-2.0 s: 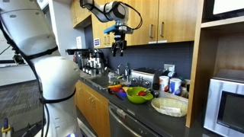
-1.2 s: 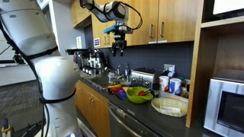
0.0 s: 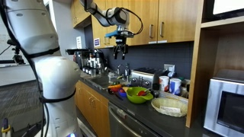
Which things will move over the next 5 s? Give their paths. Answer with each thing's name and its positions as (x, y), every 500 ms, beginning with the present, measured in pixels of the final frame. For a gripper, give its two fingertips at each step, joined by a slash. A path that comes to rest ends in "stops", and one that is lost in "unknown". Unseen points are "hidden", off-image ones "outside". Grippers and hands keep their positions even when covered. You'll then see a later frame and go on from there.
gripper: (123, 59)/(116, 59) (125, 66)/(118, 65) (127, 71)/(119, 70) (129, 74)/(120, 75) (129, 74)/(120, 75) (128, 74)/(119, 76) (129, 75)/(122, 77) (129, 76)/(122, 77) (128, 76)/(122, 78) (126, 77)/(120, 80) (125, 78)/(119, 80)

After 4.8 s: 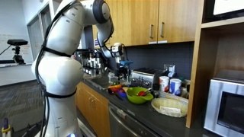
gripper: (125, 78)/(119, 80) (126, 80)/(120, 82) (127, 83)/(122, 85) (128, 85)/(122, 87) (128, 86)/(122, 88) (128, 87)/(123, 90) (128, 87)/(123, 90) (128, 88)/(123, 91) stops

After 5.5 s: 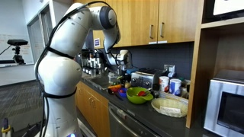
tan pear: (127, 85) (127, 82) (127, 80) (129, 79) (132, 80) (135, 80) (136, 80) (137, 81) (139, 82) stops
gripper: (128, 86)/(124, 88) (128, 82)/(124, 84) (129, 80)/(124, 82) (131, 79)/(125, 81) (134, 80)/(128, 82) (137, 80)/(131, 81) (140, 80)/(133, 81) (141, 82)/(133, 82) (143, 84)/(135, 83) stops

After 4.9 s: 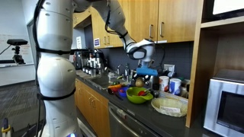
tan pear: (140, 83) (141, 84) (147, 87) (154, 91) (160, 94) (162, 98) (163, 101) (164, 103) stops
gripper: (143, 84)/(135, 83) (144, 85)/(136, 84) (152, 88)/(143, 87) (159, 91)/(149, 89) (166, 96)/(156, 93) (168, 100)/(158, 97) (170, 104)/(160, 100) (170, 106)/(161, 102) (171, 107)/(162, 103) (173, 107)/(161, 102) (174, 106)/(161, 101)

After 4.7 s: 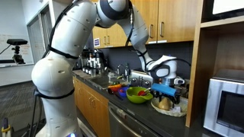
gripper: (173, 107)/(161, 102) (176, 104)/(163, 99) (176, 97)/(162, 95) (164, 92)/(152, 92) (155, 86)/(143, 88) (146, 83)/(135, 86) (139, 82)/(130, 85) (134, 81)/(125, 85) (130, 82)/(121, 86) stops

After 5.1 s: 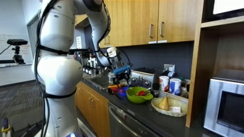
gripper: (128, 84)/(119, 87) (126, 83)/(119, 87) (127, 84)/(119, 88) (128, 86)/(120, 90) (129, 87)/(121, 90) (129, 90)/(121, 92) (128, 91)/(123, 93) stops

